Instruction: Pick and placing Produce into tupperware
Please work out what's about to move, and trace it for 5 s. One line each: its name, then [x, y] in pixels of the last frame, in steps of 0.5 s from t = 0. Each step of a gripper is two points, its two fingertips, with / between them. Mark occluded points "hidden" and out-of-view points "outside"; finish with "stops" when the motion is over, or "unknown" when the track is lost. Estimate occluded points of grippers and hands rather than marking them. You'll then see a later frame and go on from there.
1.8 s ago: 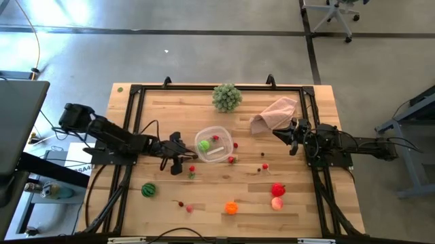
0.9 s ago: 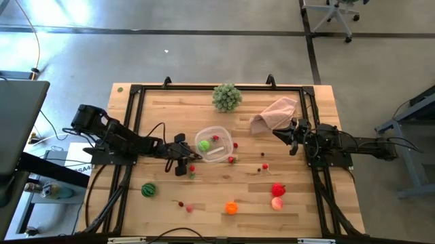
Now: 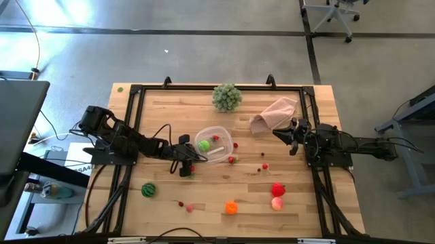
robot's left gripper: [199, 154]/[200, 159] [199, 154]/[199, 160] [198, 156]/[198, 159] [198, 156]/[198, 160] [193, 154]/[193, 158] [196, 139]/[196, 143] [207, 135]/[207, 139] stops

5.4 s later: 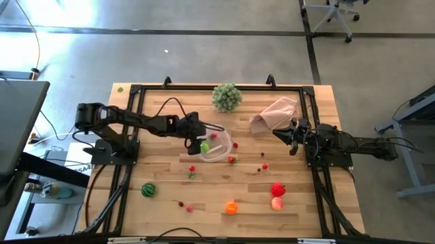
robot's left gripper: [206, 132]/[206, 139] [192, 146]/[193, 149] [185, 160]/[187, 162] [192, 163]/[195, 165] [190, 162]/[195, 166] [189, 164]/[194, 170] stops

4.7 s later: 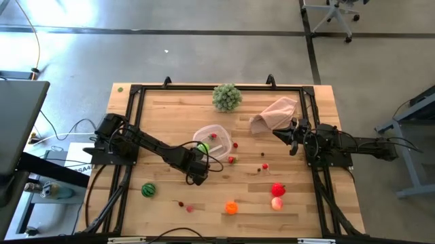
robot's left gripper: [191, 167]/[194, 170] [190, 166]/[194, 169] [196, 150]/[199, 154] [209, 136]/[210, 141] [215, 139]/[216, 143] [215, 141]/[216, 145] [214, 143]/[215, 147] [214, 143]/[215, 147] [213, 141]/[214, 149] [212, 141]/[213, 151] [197, 152]/[198, 160]

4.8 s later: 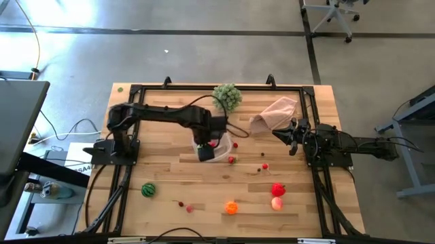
robot's left gripper: [205, 145]/[206, 153] [180, 167]/[181, 175] [163, 178]/[166, 185] [152, 179]/[151, 188] [152, 182]/[148, 190] [145, 183]/[144, 192] [148, 185]/[153, 191] [143, 190]/[151, 190] [141, 193]/[149, 189] [141, 191]/[149, 186] [138, 194]/[153, 184]

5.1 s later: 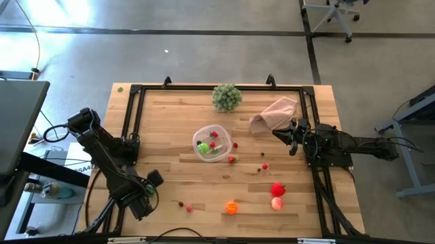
robot's left gripper: [138, 194]/[153, 184] [142, 196]/[158, 186] [143, 197]/[160, 190] [140, 197]/[156, 188] [140, 196]/[156, 186] [143, 195]/[158, 185] [142, 194]/[157, 184] [144, 194]/[156, 186] [144, 194]/[156, 186] [144, 191]/[156, 184] [153, 178]/[165, 172]

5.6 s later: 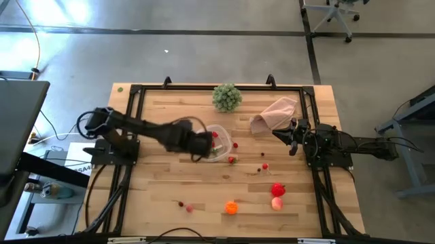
robot's left gripper: [188, 141]/[201, 139] [202, 133]/[215, 133] [203, 135]/[215, 136] [202, 137]/[214, 138] [201, 137]/[215, 138] [201, 138]/[217, 139] [192, 143]/[208, 146] [172, 168]/[189, 173] [167, 201]/[184, 195] [171, 206]/[186, 198] [172, 209]/[187, 199]

